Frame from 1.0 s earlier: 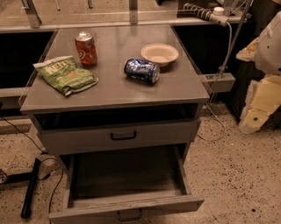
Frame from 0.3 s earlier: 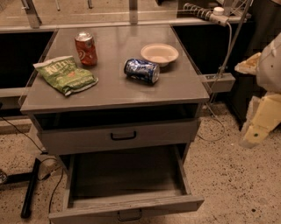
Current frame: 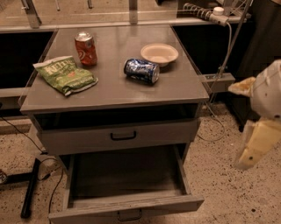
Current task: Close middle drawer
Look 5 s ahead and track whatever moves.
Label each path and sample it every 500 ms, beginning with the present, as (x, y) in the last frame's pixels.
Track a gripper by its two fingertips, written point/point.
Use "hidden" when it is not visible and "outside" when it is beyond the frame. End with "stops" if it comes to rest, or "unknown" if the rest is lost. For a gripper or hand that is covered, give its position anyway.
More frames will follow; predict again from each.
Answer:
robot gripper: (229, 89)/(238, 167) (218, 128)/(223, 175) (207, 162)/(210, 174) (197, 172)/(199, 178) (195, 175)/(196, 180) (190, 179)/(192, 185) (183, 187)/(184, 192) (180, 191)/(181, 195) (178, 196)/(180, 200) (174, 205)/(175, 208) (171, 209)/(172, 213)

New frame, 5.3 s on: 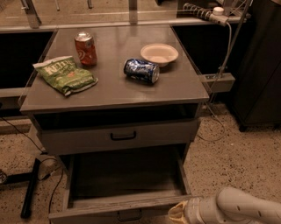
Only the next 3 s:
gray wooden drawer with black handle: (126, 184) (126, 184) (126, 183) (125, 168) (124, 151) (124, 145) (124, 145)
robot gripper: (169, 213)/(169, 217) (169, 212)/(170, 218) (169, 209)/(172, 222) (170, 187)/(168, 222) (163, 177)/(158, 213) (157, 172)/(153, 197) (159, 166)/(154, 203)

